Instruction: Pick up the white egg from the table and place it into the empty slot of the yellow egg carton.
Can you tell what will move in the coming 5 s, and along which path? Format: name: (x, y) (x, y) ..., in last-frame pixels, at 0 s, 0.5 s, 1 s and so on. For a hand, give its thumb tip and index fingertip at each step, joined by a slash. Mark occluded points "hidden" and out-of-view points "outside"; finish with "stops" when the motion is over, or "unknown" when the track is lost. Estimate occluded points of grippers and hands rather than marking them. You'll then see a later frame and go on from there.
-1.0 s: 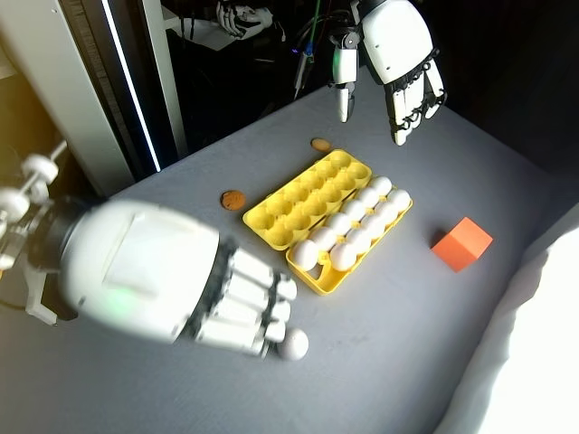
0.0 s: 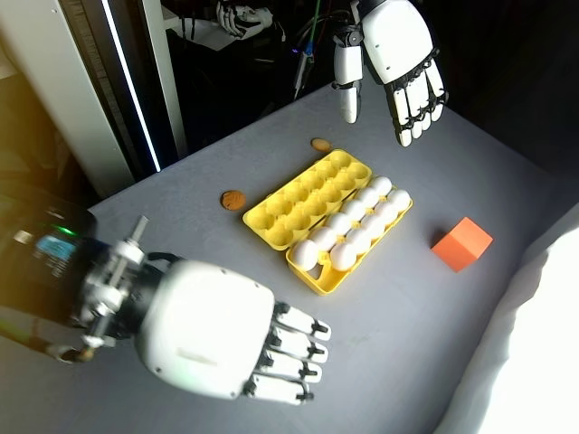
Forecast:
left robot hand: (258, 303)/(327, 333) (287, 308)/(348, 327) (283, 331)/(348, 356) (280, 336)/(341, 360) (278, 336)/(334, 360) (279, 337)/(324, 354) (288, 324)/(330, 339) (308, 290)/(353, 304) (321, 261)/(367, 273) (320, 261)/(367, 272) (315, 254)/(370, 268)

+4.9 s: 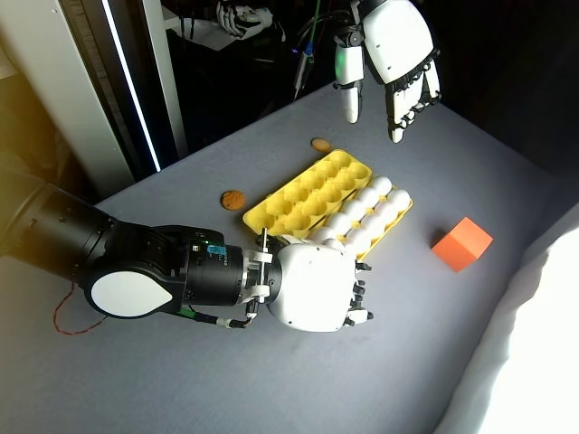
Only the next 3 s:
left robot hand: (316, 255)/(369, 268) (313, 251)/(373, 270) (311, 248)/(367, 270) (308, 246)/(362, 270) (302, 240)/(364, 258) (286, 241)/(355, 251) (244, 235)/(313, 238)

